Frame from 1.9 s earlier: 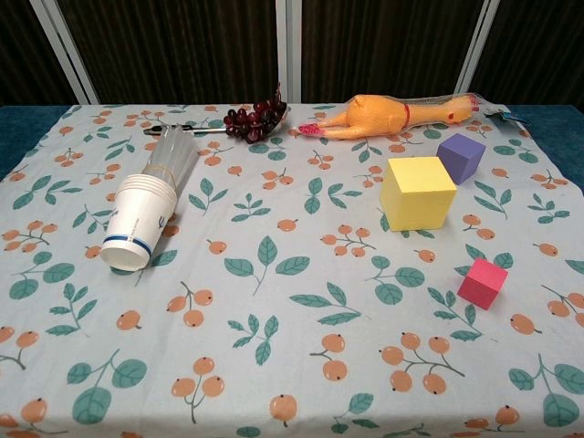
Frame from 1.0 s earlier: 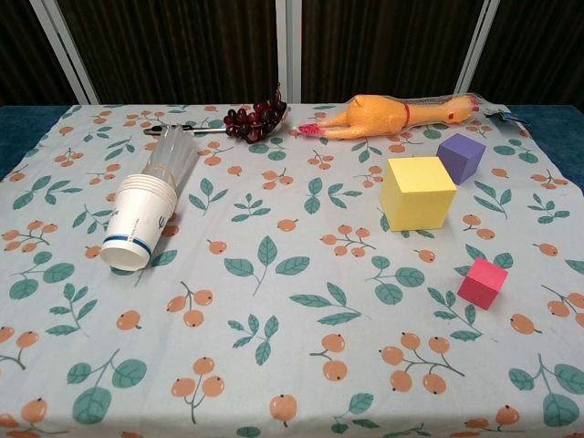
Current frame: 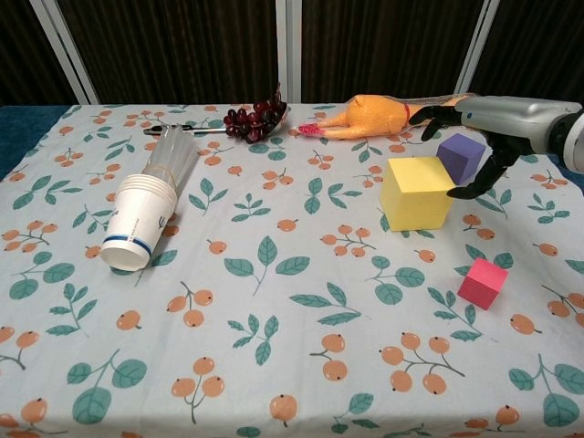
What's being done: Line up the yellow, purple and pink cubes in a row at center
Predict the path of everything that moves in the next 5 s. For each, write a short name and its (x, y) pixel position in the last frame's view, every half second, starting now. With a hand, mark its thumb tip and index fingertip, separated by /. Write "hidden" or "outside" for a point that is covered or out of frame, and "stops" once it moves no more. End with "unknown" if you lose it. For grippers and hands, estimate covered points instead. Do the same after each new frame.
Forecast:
yellow cube: (417, 193) (417, 193) (395, 189) (307, 179) (291, 185) (284, 189) stops
purple cube: (459, 159) (459, 159) (459, 159) (459, 159) (459, 159) hidden (459, 159) (459, 159) (459, 159) (456, 160) (432, 162)
right robot hand: (449, 193)/(423, 140) (434, 208)/(413, 157) (409, 201)/(393, 154) (318, 191)/(305, 141) (300, 198)/(289, 149) (298, 197)/(281, 131) (405, 161)/(377, 99) (469, 160)/(442, 111) (473, 169)/(439, 130) (470, 166)/(448, 139) (446, 169)/(429, 138)

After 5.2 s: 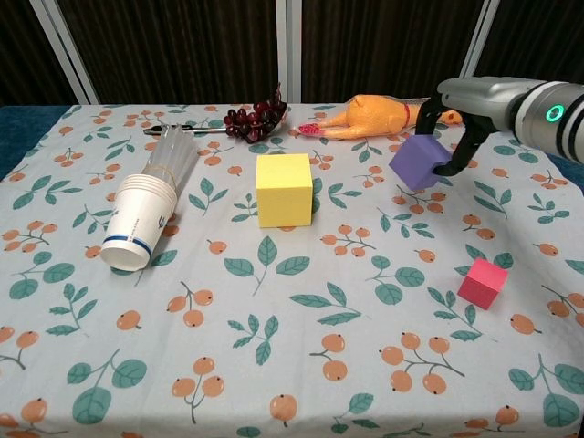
purple cube: (421, 162) (369, 173) (348, 180) (336, 185) (333, 190) (333, 190) (333, 190) (333, 190) (326, 193) stops
right robot hand: (434, 171)/(421, 137) (381, 183)/(370, 148) (360, 188)/(351, 154) (350, 192)/(339, 154) (359, 185)/(344, 138) (373, 171)/(356, 117) (365, 177)/(350, 123) (354, 182)/(336, 127) (347, 188)/(328, 133) (346, 188)/(329, 132) (399, 176)/(371, 127)

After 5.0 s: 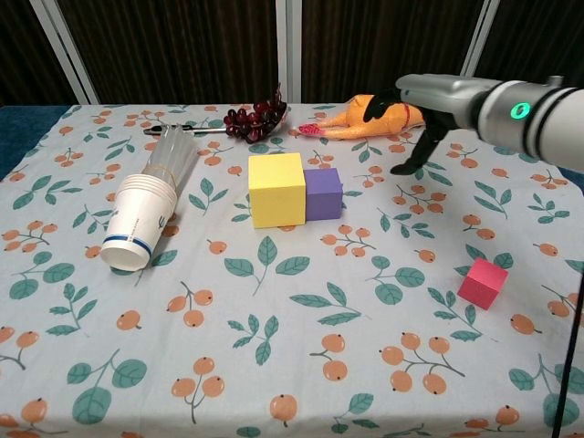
pink cube: (483, 283) (483, 283) (483, 283) (483, 276) (432, 199) (379, 187) (362, 185) (359, 189) (354, 195) stops
right robot hand: (392, 171)/(366, 120) (485, 259)/(439, 218) (513, 292)/(464, 251) (501, 284)/(473, 258) (443, 208)/(429, 180) (386, 194)/(380, 168) (367, 193)/(363, 167) (362, 197)/(360, 172) (360, 201)/(351, 171) (390, 185)/(377, 142) (383, 196)/(371, 146)

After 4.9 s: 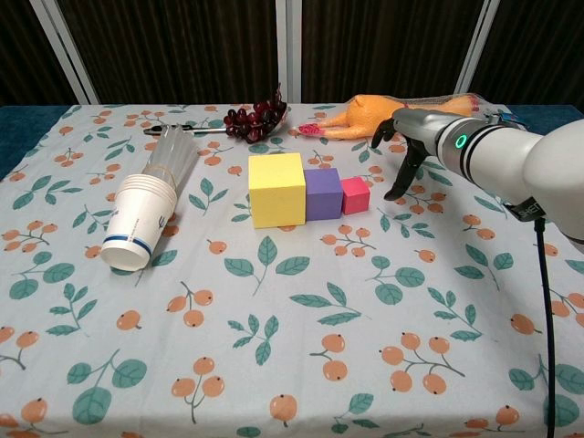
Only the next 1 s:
right robot hand: (386, 197)/(374, 147) (370, 193)/(358, 143) (363, 195)/(349, 145)

